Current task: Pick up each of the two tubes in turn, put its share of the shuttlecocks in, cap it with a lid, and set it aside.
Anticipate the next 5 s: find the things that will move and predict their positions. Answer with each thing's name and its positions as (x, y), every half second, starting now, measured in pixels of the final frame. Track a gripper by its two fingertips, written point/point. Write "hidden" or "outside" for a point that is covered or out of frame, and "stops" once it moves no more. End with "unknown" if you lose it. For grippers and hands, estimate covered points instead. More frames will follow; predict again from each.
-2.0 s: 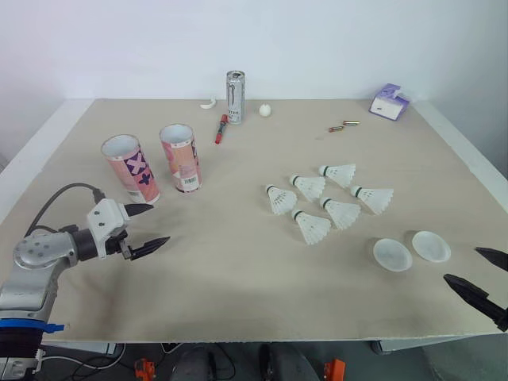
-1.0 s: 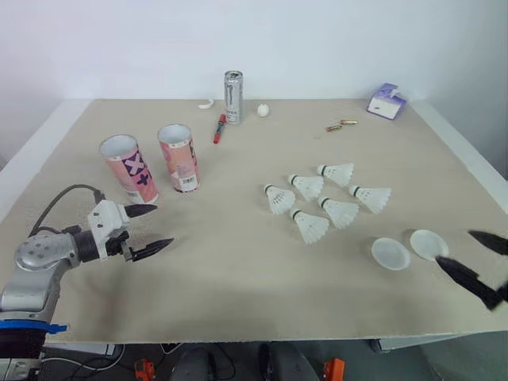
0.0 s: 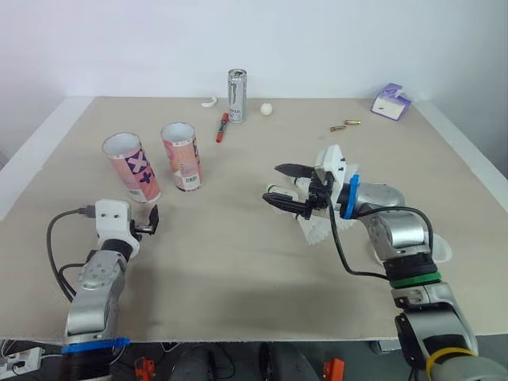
pink tube with purple crosses: (132, 169) (132, 169) (133, 167) (135, 164) (130, 165) (123, 166) (163, 192) (221, 210) (242, 207) stops
left gripper: (113, 206)/(156, 204) (119, 195)/(159, 195) (124, 187)/(162, 188) (129, 181)/(165, 182) (124, 179)/(160, 183) (118, 179)/(154, 186) (165, 201)/(182, 218) (219, 217)/(221, 241) (234, 216)/(234, 240) stops
right gripper: (275, 167)/(262, 196) (273, 168)/(261, 197) (272, 168)/(260, 197) (271, 168)/(258, 198) (274, 170)/(261, 200) (278, 173)/(264, 203) (299, 184)/(281, 216) (330, 209)/(301, 232) (333, 223)/(299, 232) (319, 225)/(291, 228) (317, 219)/(300, 219)

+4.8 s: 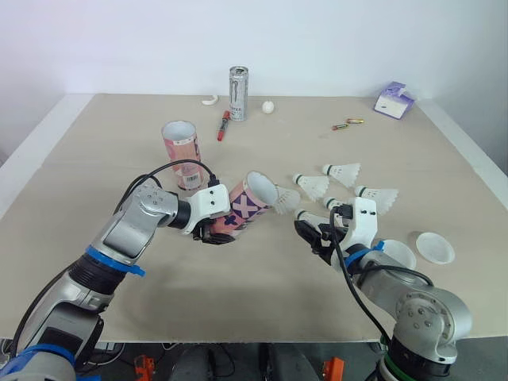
pink tube with purple crosses: (244, 206) (246, 207) (249, 207) (254, 208) (256, 207) (240, 207) (228, 207) (224, 207) (226, 207) (230, 206) (234, 205)
white shuttlecock: (315, 225) (324, 216) (328, 193) (313, 163) (280, 183) (254, 194) (240, 197) (236, 198) (236, 198) hidden hidden
white shuttlecock: (286, 198) (286, 198) (286, 198) (286, 198) (286, 198) (286, 198) (282, 197) (280, 196) (285, 183) (296, 153) (301, 133)
white shuttlecock: (341, 212) (345, 211) (347, 210) (347, 210) (347, 210) (347, 210) (343, 209) (341, 208) (344, 208) (350, 210) (354, 212)
left gripper: (235, 215)/(236, 239) (238, 216)/(239, 239) (241, 216)/(241, 239) (243, 215)/(242, 238) (245, 214)/(244, 237) (233, 213)/(232, 237) (221, 214)/(219, 238) (216, 214)/(214, 238) (217, 214)/(216, 238) (221, 214)/(221, 238) (225, 214)/(225, 237)
right gripper: (314, 221)/(294, 221) (321, 216)/(309, 217) (326, 199)/(320, 203) (318, 178)/(313, 182) (293, 176)/(291, 195) (333, 179)/(307, 195) (310, 190)/(280, 199) (285, 194)/(261, 195) (282, 182)/(264, 179) (292, 157)/(281, 157) (302, 136)/(294, 141)

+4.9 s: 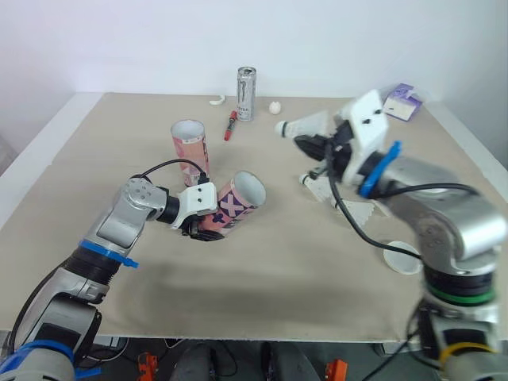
pink tube with purple crosses: (233, 205) (238, 205) (242, 206) (247, 207) (253, 209) (259, 211) (258, 210) (259, 210) (266, 209) (271, 208) (272, 207)
white shuttlecock: (305, 129) (288, 152) (270, 176) (258, 196) (265, 199) (270, 201) (270, 199) (271, 199) (278, 198) (283, 198) hidden
white shuttlecock: (354, 212) (355, 213) (357, 213) (358, 213) (357, 213) (356, 212) (355, 209) (350, 199) (325, 184) (301, 177) (287, 195)
left gripper: (225, 214)/(225, 237) (229, 214)/(229, 238) (233, 214)/(233, 238) (238, 215)/(238, 239) (244, 217)/(243, 241) (248, 219)/(248, 243) (248, 218)/(248, 242) (250, 218)/(249, 242) (256, 217)/(256, 241) (261, 217)/(261, 240) (261, 216)/(261, 240)
right gripper: (300, 137)/(294, 139) (308, 134)/(294, 149) (316, 131)/(295, 160) (327, 138)/(299, 173) (348, 180)/(320, 197) (362, 212)/(338, 215) (350, 206)/(342, 207) (345, 200)/(339, 202) (324, 192)/(319, 196) (307, 174)/(302, 192) (301, 157)/(297, 194)

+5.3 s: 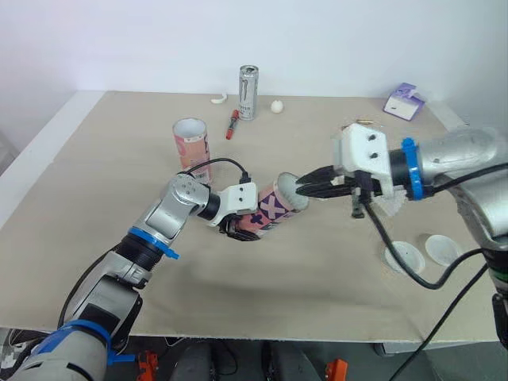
pink tube with purple crosses: (274, 206) (275, 207) (271, 207) (273, 205) (279, 211) (286, 225) (289, 229) stops
white shuttlecock: (289, 194) hidden hidden (286, 192) (286, 198) (290, 211) (294, 216) stops
left gripper: (261, 214)/(261, 238) (264, 215)/(264, 239) (260, 214)/(260, 238) (262, 213)/(263, 237) (277, 221)/(280, 244) (292, 231)/(295, 257) (294, 235)/(297, 262) stops
right gripper: (296, 182)/(295, 190) (277, 201)/(278, 206) (270, 201)/(272, 205) (297, 176)/(298, 180) (361, 191)/(361, 195) (401, 230)/(393, 244) (408, 222)/(394, 245) (402, 229)/(395, 242) (399, 230)/(394, 243) (397, 230)/(392, 244) (394, 233)/(391, 246)

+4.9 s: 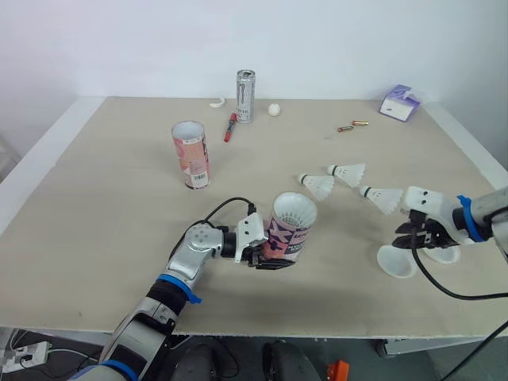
pink tube with purple crosses: (289, 229) (289, 229) (289, 229) (293, 226) (301, 225) stops
translucent white round lid: (397, 261) (397, 261) (390, 259) (373, 217) (323, 205) (310, 203) stops
left gripper: (293, 235)/(296, 263) (293, 235)/(296, 263) (293, 235)/(296, 262) (296, 233)/(299, 260) (303, 232)/(307, 259) stops
right gripper: (395, 231)/(391, 244) (394, 239)/(391, 252) (387, 241)/(385, 250) (369, 195)/(368, 201) (312, 182)/(313, 188) (297, 184)/(299, 189) (297, 185)/(299, 190) (297, 185)/(299, 191) (298, 184)/(300, 190) (296, 169)/(304, 187) (296, 179)/(301, 192)

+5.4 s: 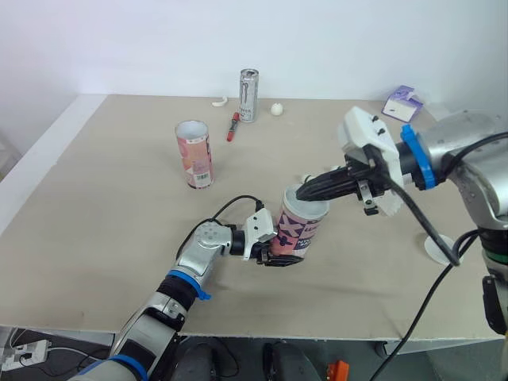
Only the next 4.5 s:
pink tube with purple crosses: (298, 224) (296, 225) (294, 226) (292, 227) (291, 228) (290, 229) (290, 232) (289, 234) (286, 238) (281, 238)
translucent white round lid: (306, 202) (303, 203) (300, 204) (299, 206) (298, 207) (297, 209) (296, 212) (295, 214) (291, 218) (283, 218)
left gripper: (301, 232)/(304, 259) (299, 232)/(302, 259) (297, 232)/(300, 259) (295, 233)/(298, 261) (294, 235)/(297, 262) (290, 235)/(293, 264) (278, 233)/(280, 264) (265, 231)/(267, 265) (256, 229)/(257, 266) (252, 235)/(252, 271)
right gripper: (296, 192)/(297, 198) (293, 196)/(294, 202) (290, 201)/(292, 206) (304, 206)/(302, 216) (329, 211)/(321, 230) (344, 217)/(332, 244) (324, 226)/(311, 255) (303, 234)/(289, 265) (286, 242)/(271, 275) (274, 242)/(257, 270)

